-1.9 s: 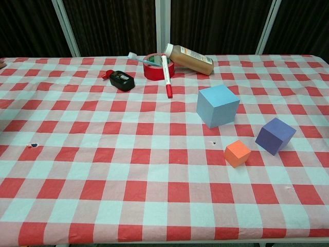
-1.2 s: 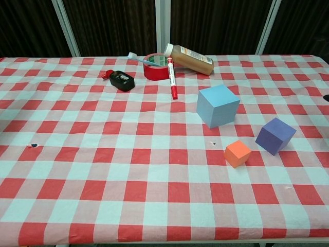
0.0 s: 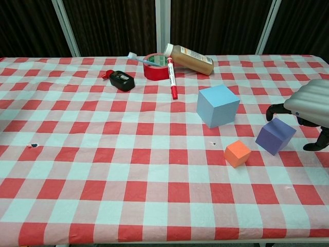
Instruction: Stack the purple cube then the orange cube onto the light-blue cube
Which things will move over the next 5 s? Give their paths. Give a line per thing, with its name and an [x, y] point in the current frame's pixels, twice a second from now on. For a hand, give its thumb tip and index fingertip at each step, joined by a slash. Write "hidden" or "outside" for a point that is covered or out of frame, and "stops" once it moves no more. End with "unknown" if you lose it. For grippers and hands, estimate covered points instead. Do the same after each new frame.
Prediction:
purple cube: [276, 136] [276, 137] [277, 133] [272, 101] [253, 71] [240, 70] [235, 77] [231, 81] [225, 84] stops
robot hand: [304, 148]/[269, 119] [293, 144]/[266, 120] [290, 139]/[270, 119] [283, 107]/[267, 85] [262, 78]/[251, 54] [248, 75]/[238, 54] [242, 80]/[232, 61] [237, 84]/[226, 66] [231, 86]/[220, 69] [229, 88]/[218, 70] [229, 87]/[215, 67]

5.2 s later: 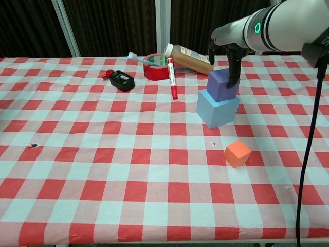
orange cube: [238, 154] [238, 154] [238, 154] [238, 154] [238, 154] [235, 153] [232, 150] [214, 102] [218, 50] [228, 47] [230, 60]
robot hand: [229, 86]/[212, 64] [240, 99]/[218, 75] [261, 130]/[232, 105] [259, 145]/[234, 123] [252, 155]/[230, 137] [245, 156]/[227, 140] [239, 155]/[226, 140] [221, 107]/[207, 91] [223, 53]/[211, 37] [233, 50]/[222, 36] [236, 63]/[224, 50]

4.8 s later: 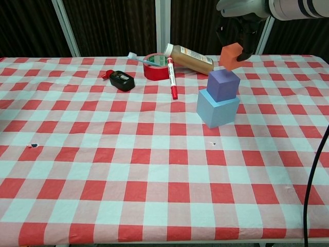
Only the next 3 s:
orange cube: [232, 57] [228, 65] [228, 67] stops
robot hand: [238, 59]/[226, 47] [233, 66]/[221, 54] [233, 68]/[222, 56] [233, 69]/[222, 57] [234, 68]/[219, 53] [244, 35]/[227, 16] outside

